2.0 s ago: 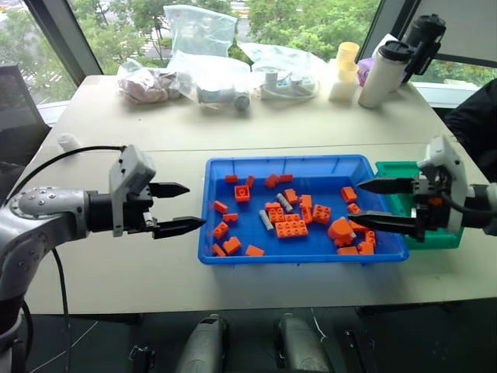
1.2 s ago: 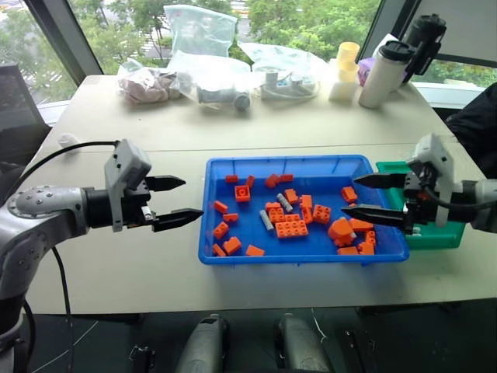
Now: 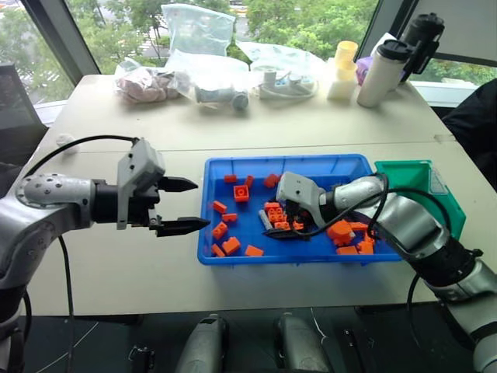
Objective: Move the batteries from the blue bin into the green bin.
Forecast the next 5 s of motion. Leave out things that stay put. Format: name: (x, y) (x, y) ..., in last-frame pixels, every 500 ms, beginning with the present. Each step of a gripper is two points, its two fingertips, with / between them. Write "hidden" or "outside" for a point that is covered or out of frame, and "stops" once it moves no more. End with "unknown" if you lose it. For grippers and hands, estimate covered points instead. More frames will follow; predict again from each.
gray battery: (266, 220) (266, 220) (266, 220) (308, 185) (362, 141) (399, 170) (401, 195) hidden hidden hidden hidden
left gripper: (199, 186)/(211, 222) (199, 188)/(213, 224) (200, 190)/(214, 226) (214, 178)/(228, 214) (231, 162)/(246, 198) (250, 157)/(262, 193) (253, 160)/(265, 195) (225, 164)/(235, 200) (220, 169)/(231, 205) (222, 170)/(234, 205) (223, 169)/(235, 204)
right gripper: (266, 201)/(261, 232) (260, 202)/(264, 234) (255, 206)/(269, 235) (300, 174)/(302, 198) (359, 131)/(345, 148) (411, 150)/(386, 162) (436, 157)/(401, 166) (342, 170)/(319, 189) (297, 179)/(278, 199) (288, 185)/(270, 203) (292, 188)/(275, 201)

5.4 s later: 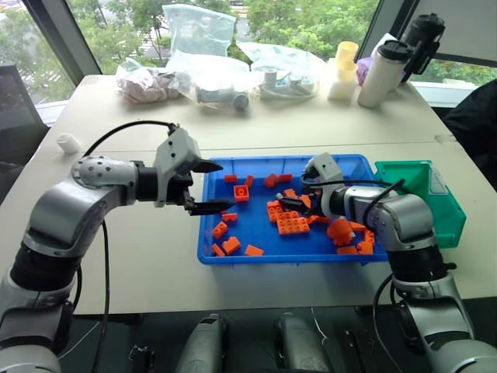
gray battery: (283, 202) (280, 201) (276, 199) (273, 197) (273, 197) (273, 197) (274, 197) (277, 194) (277, 194) (277, 194) (290, 172)
left gripper: (224, 168)/(236, 203) (221, 169)/(233, 204) (216, 170)/(228, 205) (212, 172)/(224, 207) (207, 175)/(218, 211) (206, 176)/(217, 212) (205, 176)/(216, 212) (219, 171)/(230, 207) (215, 173)/(226, 208) (212, 178)/(223, 214) (221, 172)/(233, 209)
right gripper: (296, 190)/(278, 200) (292, 188)/(275, 198) (287, 183)/(269, 198) (283, 179)/(262, 197) (279, 183)/(261, 204) (283, 184)/(265, 206) (279, 188)/(268, 201) (303, 156)/(296, 162) (285, 176)/(269, 192) (278, 186)/(267, 199) (292, 167)/(285, 175)

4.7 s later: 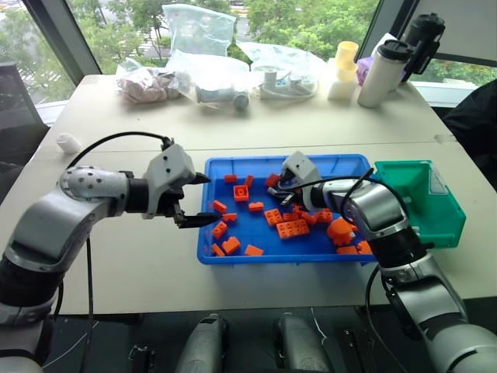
gray battery: (277, 194) (298, 157) (412, 160) (412, 192) (408, 207) hidden (408, 207) hidden hidden hidden hidden
rounded orange block: (340, 230) (340, 230) (337, 228) (340, 230) (340, 230) (340, 230) (339, 229) (321, 210) (295, 193) (282, 196) (280, 197)
left gripper: (211, 180)/(223, 217) (228, 166)/(239, 204) (264, 166)/(274, 203) (257, 169)/(266, 206) (256, 180)/(263, 218) (256, 193)/(260, 233) (259, 195)/(264, 235) stops
right gripper: (277, 187)/(271, 197) (301, 153)/(294, 159) (415, 159)/(406, 163) (404, 163)/(387, 174) (374, 169)/(347, 192) (353, 211)/(334, 235) (346, 217)/(327, 239) (328, 202)/(317, 218) (322, 190)/(307, 208) (342, 200)/(322, 223) (349, 212)/(330, 235)

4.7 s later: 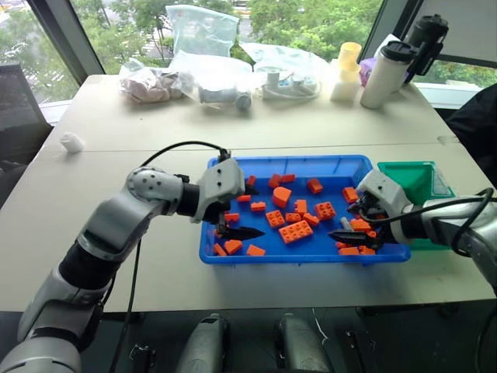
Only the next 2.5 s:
gray battery: hidden hidden hidden (414, 210) (412, 208) (406, 200)
gray battery: hidden hidden hidden (418, 211) (415, 209) (418, 227)
gray battery: (347, 228) (347, 228) (354, 221) (380, 178) (436, 183) (424, 222)
left gripper: (259, 194)/(265, 233) (261, 194)/(266, 233) (261, 192)/(267, 232) (263, 190)/(269, 230) (267, 181)/(274, 221) (263, 180)/(271, 218)
right gripper: (346, 210)/(328, 234) (350, 214)/(331, 236) (342, 211)/(333, 220) (356, 169)/(349, 173) (422, 164)/(415, 169) (434, 155)/(399, 164)

